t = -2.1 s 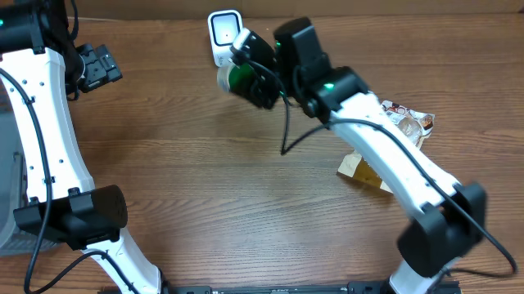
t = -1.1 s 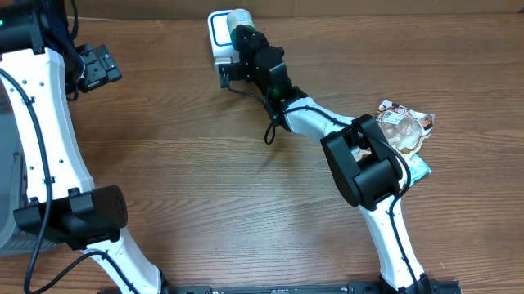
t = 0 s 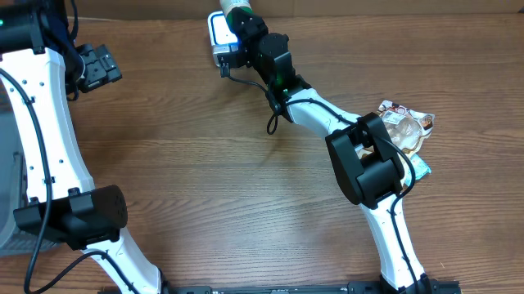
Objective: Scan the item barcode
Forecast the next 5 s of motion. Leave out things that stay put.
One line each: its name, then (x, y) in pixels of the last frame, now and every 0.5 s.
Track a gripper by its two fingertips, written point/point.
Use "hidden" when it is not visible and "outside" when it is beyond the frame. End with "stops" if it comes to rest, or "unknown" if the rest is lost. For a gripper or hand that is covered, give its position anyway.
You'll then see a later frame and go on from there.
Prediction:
small jar with green lid: (237, 9) (237, 31) (238, 53) (245, 75) (279, 97) (313, 119) (340, 136) stops
robot's right gripper: (239, 30)/(235, 15) (230, 40)/(226, 26) (220, 42)/(226, 22) (245, 107)/(260, 90) (286, 149)/(301, 136) (327, 136)/(345, 128) (331, 147)/(364, 133) (341, 104)/(388, 91) (377, 137)/(433, 129) (391, 103)/(448, 97) (372, 158)/(419, 147)

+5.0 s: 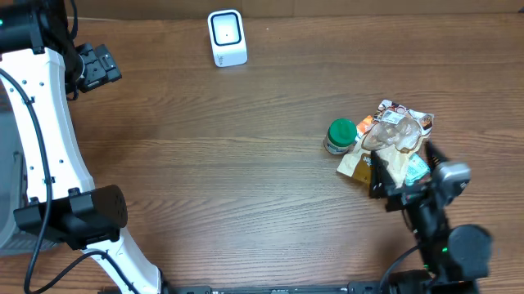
robot's left gripper: (65, 100)/(111, 80) (65, 100)/(111, 80) (65, 100)/(111, 80) (65, 100)/(111, 80) (75, 98)/(123, 79) (100, 132)/(158, 121) (104, 108)/(158, 96) (129, 145)/(174, 141) (140, 169)/(181, 166) (145, 171)/(187, 172) (147, 170)/(191, 174)
robot's right gripper: (372, 158)/(419, 147) (357, 173)/(398, 163) stops

